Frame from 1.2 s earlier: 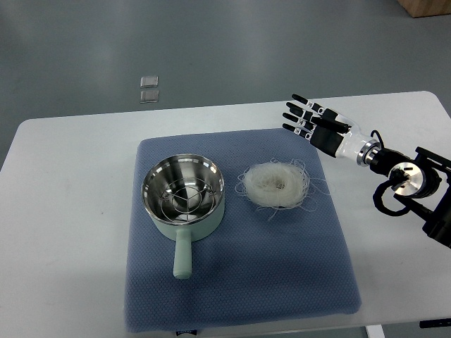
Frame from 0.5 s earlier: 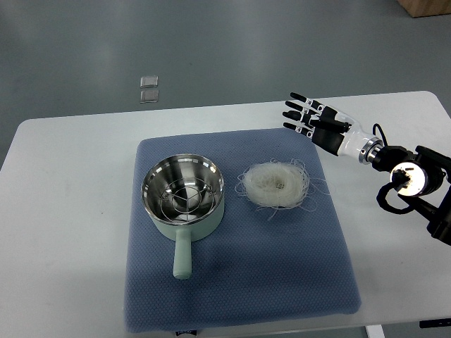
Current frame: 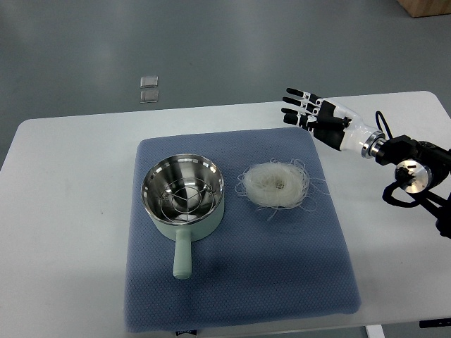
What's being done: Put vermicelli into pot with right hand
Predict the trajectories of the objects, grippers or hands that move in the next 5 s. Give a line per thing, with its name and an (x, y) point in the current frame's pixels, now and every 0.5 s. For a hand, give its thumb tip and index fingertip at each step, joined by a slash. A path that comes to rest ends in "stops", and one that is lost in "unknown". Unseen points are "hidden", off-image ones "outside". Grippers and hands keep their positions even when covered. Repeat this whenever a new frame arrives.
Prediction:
white vermicelli bundle: (276, 184) (276, 184) (276, 184) (276, 184) (275, 185) (275, 185) (275, 186) (275, 178) (272, 144) (224, 125) (181, 132)
black and white robot hand: (288, 122)/(284, 118) (297, 114)/(301, 110) (335, 108)/(337, 94) (338, 133)/(334, 107) (319, 160)/(312, 128) (301, 178)/(292, 144) (283, 196)/(272, 161) (273, 191)/(263, 158) (268, 155)/(260, 123) (221, 137)/(209, 100) (180, 144)/(166, 103)

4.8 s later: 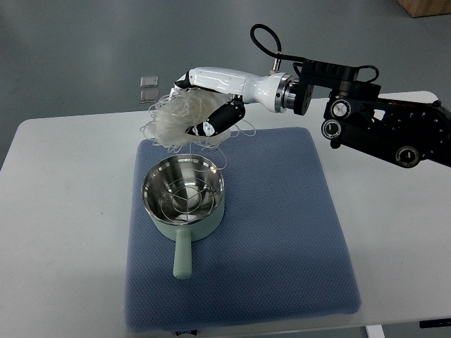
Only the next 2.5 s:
white vermicelli bundle: (189, 118) (171, 152) (163, 188) (167, 189) stops
black and white robot hand: (187, 131)/(172, 90) (169, 163)/(157, 123) (171, 196)/(142, 156) (212, 164)/(188, 118) (248, 132)/(248, 126) (285, 129)/(274, 124)

